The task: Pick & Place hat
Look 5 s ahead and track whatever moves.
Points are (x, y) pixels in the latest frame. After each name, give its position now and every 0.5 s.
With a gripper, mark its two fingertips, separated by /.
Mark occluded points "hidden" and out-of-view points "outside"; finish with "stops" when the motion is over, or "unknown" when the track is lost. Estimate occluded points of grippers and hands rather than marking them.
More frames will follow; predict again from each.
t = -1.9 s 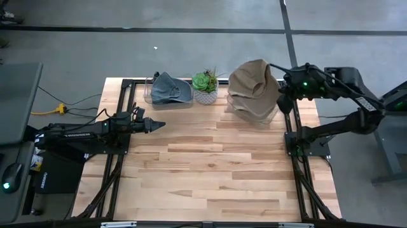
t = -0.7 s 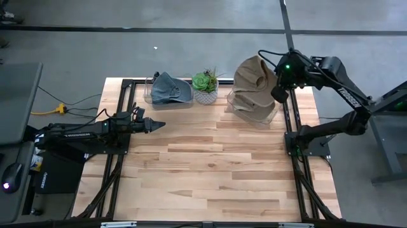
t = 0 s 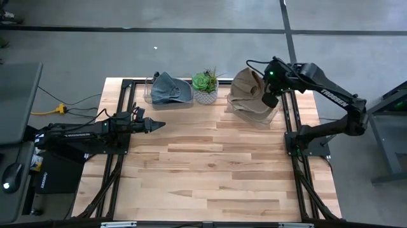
tan baseball cap: (252, 93) (252, 95) (253, 98) (253, 99) (254, 101) (253, 102) stops
robot's right gripper: (271, 88)/(272, 88) (271, 91)/(271, 91) (271, 95)/(272, 95) (270, 97)/(270, 97) (271, 101)/(271, 100) (268, 103)/(268, 102) (266, 102)/(268, 101) (265, 93)/(269, 90) (257, 95)/(257, 95) (260, 96)/(260, 96) (261, 102)/(261, 102)

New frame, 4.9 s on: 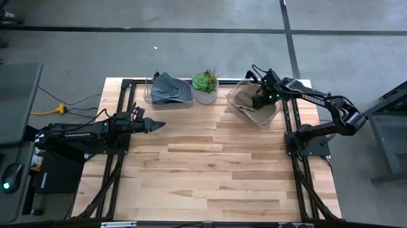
robot's right gripper: (262, 101)/(262, 101) (260, 96)/(260, 96) (259, 96)/(259, 96) (257, 101)/(257, 101) (246, 114)/(246, 114) (258, 110)/(258, 110) (261, 117)/(261, 117) (258, 124)/(258, 124) (255, 130)/(255, 130) stops

